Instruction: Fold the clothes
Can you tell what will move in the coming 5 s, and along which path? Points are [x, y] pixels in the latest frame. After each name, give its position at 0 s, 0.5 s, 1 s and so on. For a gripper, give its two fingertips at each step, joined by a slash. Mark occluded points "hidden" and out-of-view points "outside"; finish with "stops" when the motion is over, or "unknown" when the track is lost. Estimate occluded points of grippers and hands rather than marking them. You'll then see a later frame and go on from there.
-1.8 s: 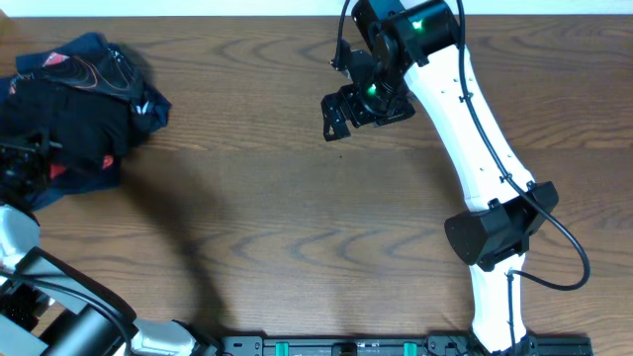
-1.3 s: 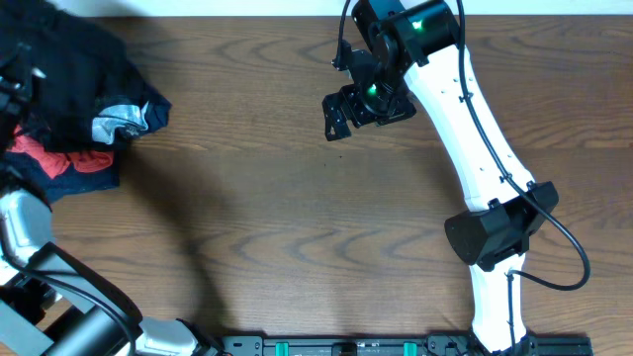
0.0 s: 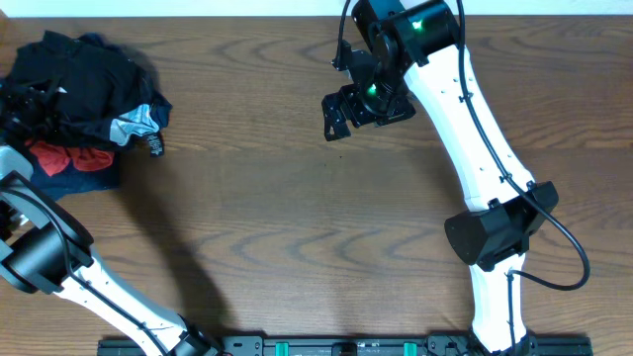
robot's left gripper: [60, 79]/[59, 78] [62, 110]/[39, 74] [53, 138]/[31, 100] [9, 113]/outside [31, 57]/[41, 15] [82, 78]/[92, 43] [84, 76]/[92, 41] [33, 42]/[56, 5] [22, 68]/[59, 33] [33, 96]/[80, 72] [61, 100]/[108, 85]
robot's right gripper: [327, 136]/[372, 124] [327, 136]/[372, 124] [327, 136]/[372, 124] [327, 136]/[372, 124] [325, 137]/[370, 125] [320, 139]/[364, 128] [328, 136]/[374, 123] [361, 124]/[416, 102] [403, 136]/[468, 106] [439, 131]/[514, 103] [440, 130]/[516, 102]

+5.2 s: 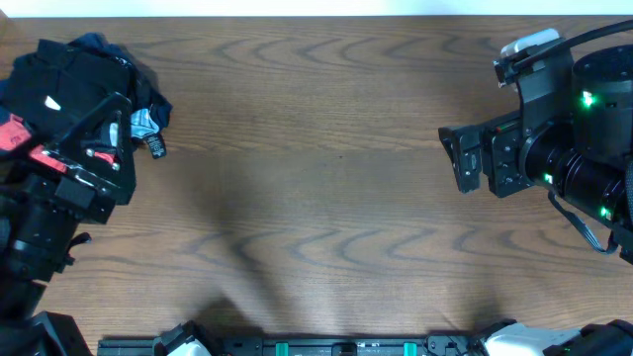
robot's left gripper: [80, 108]/[123, 95] [108, 125]/[148, 115] [129, 96]/[212, 149] [132, 196]/[212, 233] [196, 212]/[244, 239] [205, 220]/[250, 246] stops

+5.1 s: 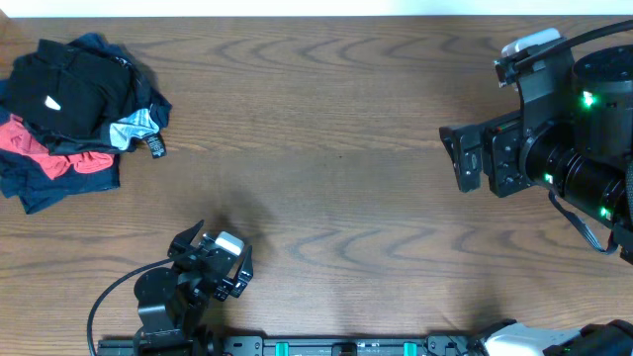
robot's right gripper: [441, 129]/[517, 101] [454, 58]/[544, 30] [527, 145]/[620, 133] [450, 192]/[505, 187] [445, 204]/[494, 200] [454, 208]/[503, 210] [469, 205]/[518, 212] stops

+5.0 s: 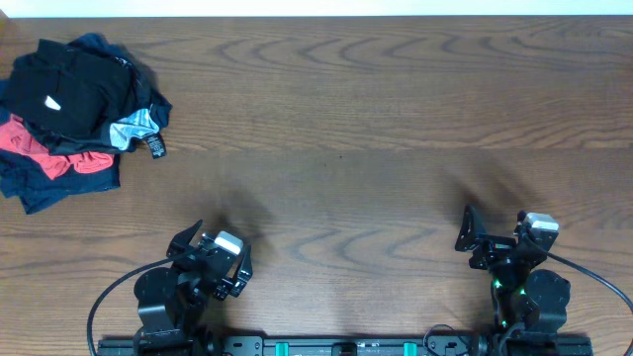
robot's left gripper: [204, 221]/[248, 246] [204, 221]/[248, 246] [204, 221]/[248, 246] [204, 220]/[248, 244] [172, 200]/[226, 206] [168, 198]/[221, 199] [167, 202]/[219, 200] [172, 201]/[224, 201] stops

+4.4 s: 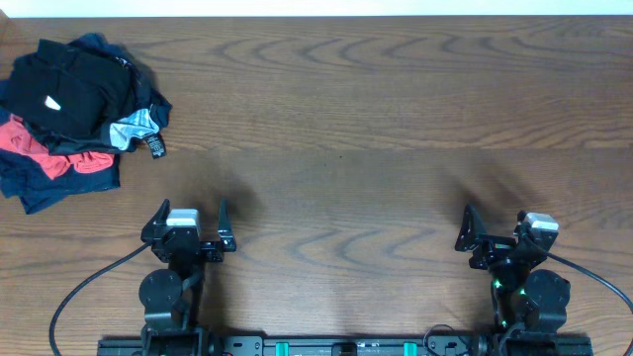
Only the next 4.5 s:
robot's right gripper: [469, 205]/[518, 211] [470, 204]/[522, 207] [469, 194]/[523, 195] [463, 197]/[516, 196] stops

